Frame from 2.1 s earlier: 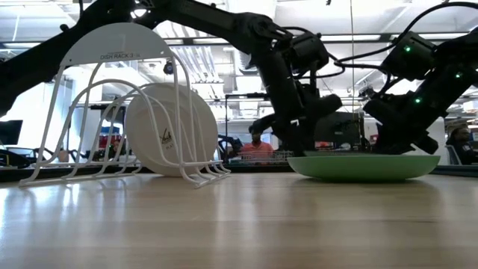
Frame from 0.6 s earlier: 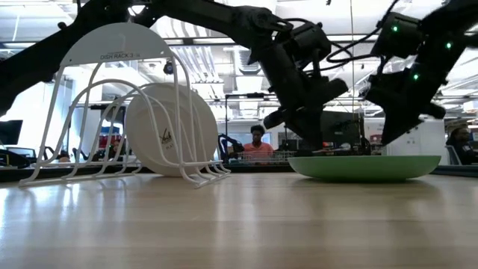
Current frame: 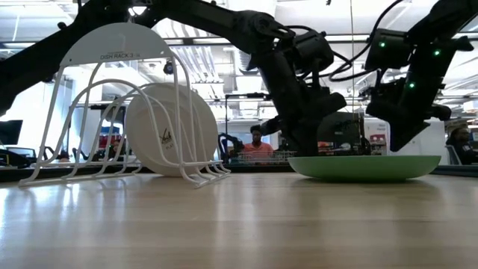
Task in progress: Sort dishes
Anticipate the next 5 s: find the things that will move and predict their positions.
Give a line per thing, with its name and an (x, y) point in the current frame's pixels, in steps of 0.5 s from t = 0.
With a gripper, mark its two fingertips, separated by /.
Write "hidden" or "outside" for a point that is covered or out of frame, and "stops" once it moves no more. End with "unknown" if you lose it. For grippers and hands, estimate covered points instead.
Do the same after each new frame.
black-and-white striped plate: hidden (371, 156) (369, 156) (368, 154) (365, 148) (372, 142) (373, 140) (372, 136) (372, 134) (377, 134) (380, 131)
robot's left gripper: (316, 163)/(316, 163) (314, 168)/(314, 168) (313, 171)/(313, 171) (317, 177)/(317, 177) (321, 176)/(321, 176) (332, 171)/(332, 171) (332, 171)/(332, 171) (335, 167)/(335, 167) (339, 157)/(339, 157) (339, 151)/(339, 151) (343, 135)/(343, 135)
robot's right gripper: (394, 151)/(394, 151) (390, 152)/(398, 152) (384, 153)/(395, 155) (383, 154)/(394, 156) (375, 132)/(385, 138) (378, 138)/(386, 143) (373, 139)/(377, 142) (370, 129)/(371, 129) (373, 127)/(373, 127) (375, 125)/(375, 125) (378, 121)/(379, 121)

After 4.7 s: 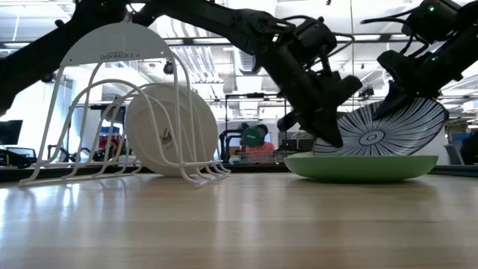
black-and-white striped plate: (379, 133) (381, 130) (380, 121) (375, 105) (371, 88) (366, 67) (355, 40) (342, 23) (336, 17) (334, 10) (328, 5)
robot's left gripper: (341, 146)/(341, 146) (343, 127)/(343, 127) (339, 89)/(339, 89) (348, 42)/(348, 42) (315, 4)/(315, 4) outside outside outside outside (266, 8)/outside (282, 12)/outside
robot's right gripper: (377, 122)/(377, 122) (378, 120)/(379, 120) (375, 103)/(376, 103) (376, 83)/(376, 83) (372, 73)/(372, 73) (366, 49)/(366, 49) (359, 24)/(358, 24) (348, 1)/(348, 1) outside outside outside

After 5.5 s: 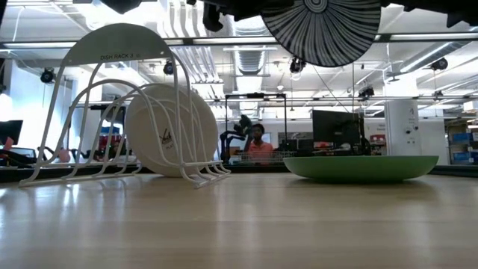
black-and-white striped plate: (320, 4) (316, 7) (316, 10) (315, 20) (315, 33) (313, 46) (308, 63) (305, 69) (321, 67) (326, 64) (321, 60)
robot's left gripper: (288, 5)/(294, 1) (287, 5)/(289, 4) (287, 7)/(290, 5) (287, 6)/(290, 6) (301, 19)/(304, 20) (283, 29)/(285, 31) (286, 49)/(287, 51) (285, 53)/(287, 55) (302, 50)/(303, 53) stops
robot's right gripper: outside outside outside outside/(335, 5) (359, 21)/(358, 39) (378, 49)/(379, 66) (370, 12)/(374, 47) (361, 31)/(368, 67) (346, 47)/(352, 82) (335, 51)/(340, 77) (333, 53)/(334, 60)

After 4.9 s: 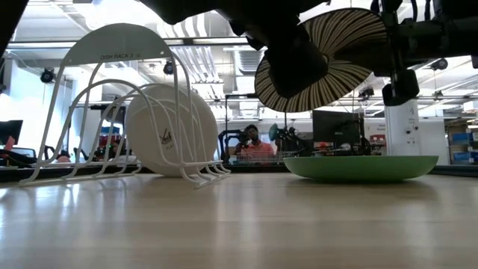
black-and-white striped plate: (321, 61) (321, 58) (322, 52) (321, 44) (318, 36) (314, 31) (314, 33) (312, 32) (304, 21) (283, 17) (256, 26)
robot's left gripper: (301, 49)/(302, 52) (304, 46)/(311, 60) (302, 42)/(315, 62) (293, 38)/(311, 62) (286, 35)/(300, 64) (285, 27)/(299, 57) (282, 24)/(294, 57) (272, 15)/(288, 47) outside/(272, 23) outside outside
robot's right gripper: (333, 52)/(334, 60) (333, 51)/(334, 56) (336, 41)/(336, 45) (337, 30)/(336, 35) (333, 15)/(333, 19) (331, 11)/(330, 15) (328, 18)/(328, 21) (328, 23)/(327, 26) (320, 8)/(319, 11) outside/(300, 1) (267, 14)/(266, 16)

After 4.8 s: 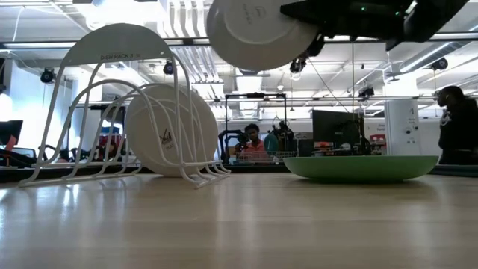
black-and-white striped plate: (263, 24) (246, 30) (230, 36) (214, 46) (204, 68) (193, 90) (184, 102) (176, 110) (166, 118) stops
robot's right gripper: (280, 9)/(280, 11) (248, 23)/(248, 25) (236, 30)/(236, 31) (234, 33)/(234, 34) (224, 62)/(224, 63) (210, 85)/(210, 86) (193, 95)/(193, 96) (186, 103)/(186, 103) (184, 102)/(185, 104) (182, 100)/(182, 101) (182, 99)/(183, 103)

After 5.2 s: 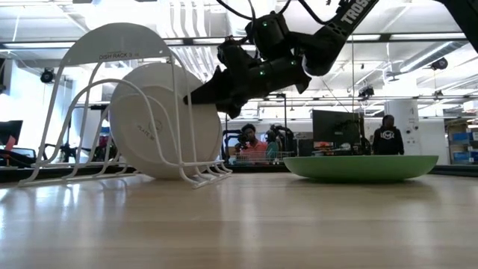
robot's left gripper: outside outside outside outside outside outside (297, 3)/(303, 2) (322, 66)/(322, 66) (333, 116)/(333, 116) (329, 147)/(329, 147) (327, 175)/(327, 175)
robot's right gripper: (185, 98)/(186, 104) (188, 95)/(191, 104) (201, 83)/(203, 94) (246, 70)/(242, 84) (309, 87)/(307, 97) (348, 105)/(348, 115) (360, 126)/(365, 131) (378, 143)/(387, 146) (381, 155)/(394, 157) (383, 167)/(397, 167) (379, 172)/(393, 175)

